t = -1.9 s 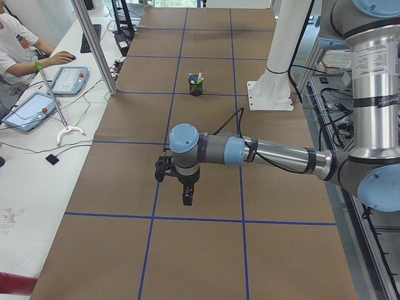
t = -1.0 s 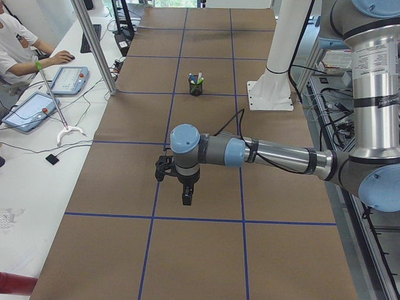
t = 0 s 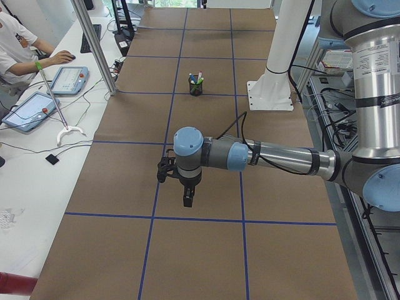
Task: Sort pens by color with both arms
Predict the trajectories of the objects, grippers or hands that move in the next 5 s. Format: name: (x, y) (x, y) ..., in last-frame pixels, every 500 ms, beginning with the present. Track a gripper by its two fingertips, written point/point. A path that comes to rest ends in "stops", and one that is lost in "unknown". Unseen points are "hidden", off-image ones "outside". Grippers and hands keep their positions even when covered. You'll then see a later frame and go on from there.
robot's right gripper: (206, 10)/(204, 6) (204, 10)/(202, 7) (199, 17)/(199, 14) (192, 29)/(195, 26) (191, 49)/(197, 46) (195, 60)/(201, 56) (195, 67)/(202, 62) (191, 71)/(199, 67) (187, 72)/(195, 68) (186, 75)/(193, 70) (185, 77)/(192, 71)

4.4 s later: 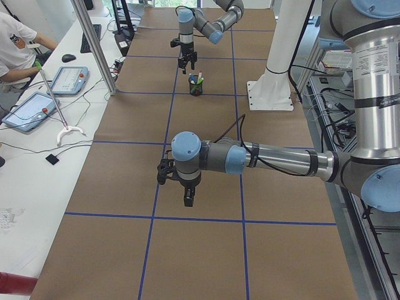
blue marker: (194, 83) (194, 83) (194, 83) (194, 83) (194, 83) (194, 83) (194, 83) (191, 77) (181, 68) (172, 59) (161, 53)
robot's right gripper: (186, 75)/(193, 70) (185, 76)/(193, 71) (184, 77)/(191, 72) (185, 77)/(192, 72) (187, 78)/(193, 74) (189, 78)/(194, 74) (191, 77)/(193, 75) (189, 70)/(191, 68) (183, 57)/(185, 57) (172, 50)/(174, 49) (162, 46)/(163, 45)

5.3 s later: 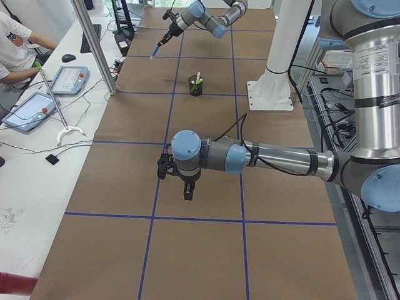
blue marker: (155, 52) (154, 56) (153, 61) (151, 65) (152, 67) (154, 69) (158, 69) (162, 69) stops
robot's left gripper: (190, 195)/(193, 174) (190, 194)/(193, 173) (189, 192)/(193, 171) (189, 191)/(193, 170) (189, 190)/(193, 169) (189, 190)/(193, 169) (189, 190)/(193, 169) (184, 179)/(187, 158) (178, 145)/(177, 126) (183, 111)/(180, 96) (196, 85)/(191, 74)
robot's right gripper: (159, 46)/(160, 45) (156, 52)/(157, 50) (157, 57)/(157, 56) (157, 62)/(157, 60) (158, 64)/(158, 63) (159, 66)/(160, 64) (160, 67)/(161, 63) (162, 66)/(163, 60) (164, 54)/(167, 49) (170, 38)/(173, 34) (174, 25)/(179, 24)

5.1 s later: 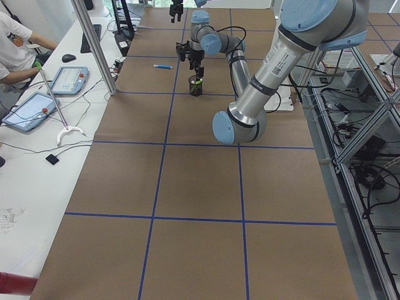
white marker with red cap: (197, 82) (197, 82) (197, 82) (197, 82) (197, 82) (197, 82) (197, 82) (197, 82) (196, 77) (194, 67) (183, 63)
robot's left gripper: (198, 79)/(192, 69) (194, 68)/(188, 60) (198, 72)/(191, 66) (201, 73)/(194, 69) (201, 74)/(195, 70) (200, 75)/(195, 72) (201, 76)/(197, 73) (200, 75)/(199, 74) (201, 69)/(200, 68) (201, 57)/(199, 55) (184, 56)/(183, 54)

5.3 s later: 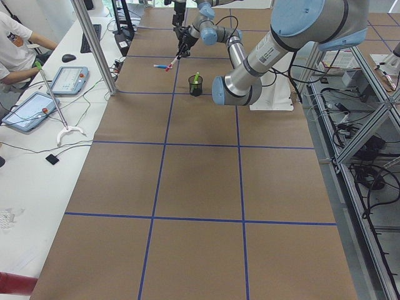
white marker with red cap: (173, 63) (160, 73) (157, 74) (156, 73) (155, 73) (156, 76) (157, 79) stops
robot's left gripper: (175, 61)/(174, 59) (164, 71)/(164, 68) (162, 71)/(162, 69) (162, 70)/(162, 68) (161, 71)/(161, 69) (161, 73)/(161, 71) (163, 72)/(161, 63) (162, 62)/(161, 50) (166, 73)/(165, 59) (167, 87)/(164, 71) (168, 89)/(164, 73)
robot's right gripper: (176, 33)/(180, 30) (175, 35)/(179, 31) (175, 35)/(179, 31) (175, 35)/(179, 32) (175, 35)/(180, 32) (176, 36)/(180, 32) (176, 36)/(180, 33) (174, 41)/(179, 38) (174, 55)/(181, 53) (187, 69)/(193, 67) (192, 73)/(198, 72)

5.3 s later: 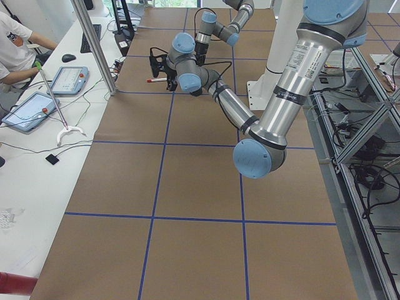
robot's right gripper: (193, 73)/(199, 72) (193, 75)/(199, 74) (194, 76)/(199, 75) (195, 77)/(198, 76) (195, 77)/(198, 77) (196, 77)/(197, 77) (193, 68)/(194, 68) (180, 51)/(182, 51) (162, 51)/(163, 51) (151, 69)/(152, 68) (155, 80)/(156, 79)

